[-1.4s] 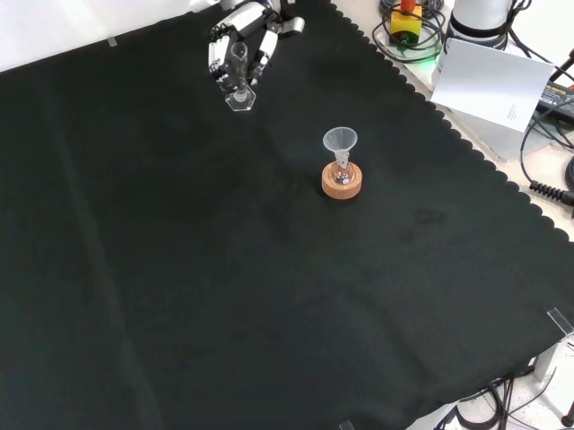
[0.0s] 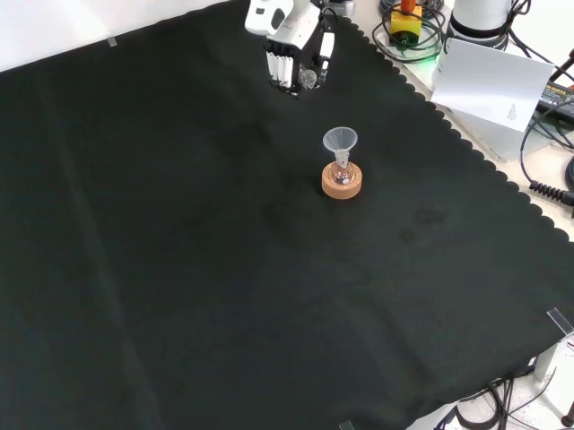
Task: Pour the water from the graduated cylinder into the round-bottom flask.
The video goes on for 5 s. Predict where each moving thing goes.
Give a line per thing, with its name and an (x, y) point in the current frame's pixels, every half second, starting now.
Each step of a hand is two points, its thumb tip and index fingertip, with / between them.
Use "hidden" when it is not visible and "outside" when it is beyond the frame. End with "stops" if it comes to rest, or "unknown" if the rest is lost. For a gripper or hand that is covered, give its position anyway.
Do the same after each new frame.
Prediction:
clear graduated cylinder: (303, 75) (308, 80) (315, 85) (326, 90) (327, 93) stops
five-fingered robot hand: (317, 84)/(298, 93) (325, 85)/(305, 99) (333, 88)/(313, 106) (341, 92)/(324, 112) (343, 95)/(326, 116) stops

